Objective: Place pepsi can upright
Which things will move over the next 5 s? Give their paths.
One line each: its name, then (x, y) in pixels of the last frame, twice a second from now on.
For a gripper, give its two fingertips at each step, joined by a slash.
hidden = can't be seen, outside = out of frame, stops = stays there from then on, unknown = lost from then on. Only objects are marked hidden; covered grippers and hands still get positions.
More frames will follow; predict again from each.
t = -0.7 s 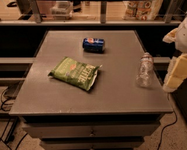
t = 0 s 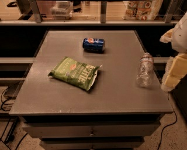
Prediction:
robot gripper with yellow fingers: (165, 88)/(161, 40) (158, 81)/(149, 35) (151, 73)/(137, 31) (142, 67)/(126, 27) (131, 62)/(117, 25) (124, 58)/(110, 24) (117, 54)/(104, 22) (112, 55)/(102, 25) (105, 56)/(98, 27) (100, 56)/(95, 29) (96, 57)/(92, 32)

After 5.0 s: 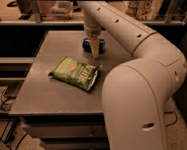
blue pepsi can: (93, 45) (93, 44) (94, 42) (96, 39) (98, 37) (100, 37) (102, 38) (104, 39) (104, 40) (103, 43) (104, 45)
robot gripper with yellow fingers: (96, 57)/(92, 32) (93, 53)/(92, 38) (94, 50)/(93, 38) (95, 46)/(92, 34) (96, 45)/(94, 32) (98, 45)/(97, 30) (99, 44)/(99, 30) (100, 44)/(101, 31) (99, 45)/(102, 33) (98, 49)/(101, 34) (98, 56)/(104, 32)

